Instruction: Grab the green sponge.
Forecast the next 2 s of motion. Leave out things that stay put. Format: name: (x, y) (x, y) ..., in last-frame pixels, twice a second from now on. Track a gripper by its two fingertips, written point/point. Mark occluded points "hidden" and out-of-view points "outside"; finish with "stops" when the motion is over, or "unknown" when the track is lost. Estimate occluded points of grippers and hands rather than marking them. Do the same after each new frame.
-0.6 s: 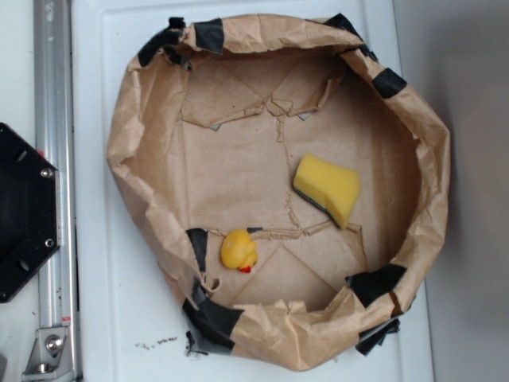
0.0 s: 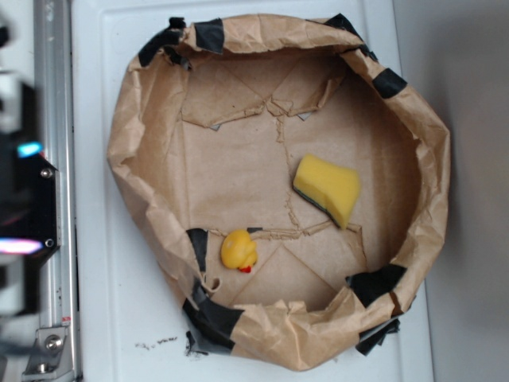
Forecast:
black robot gripper: (30, 149)/(22, 246) (225, 131)/(223, 219) (306, 127)/(296, 203) (333, 151)/(318, 201) (338, 127)/(322, 171)

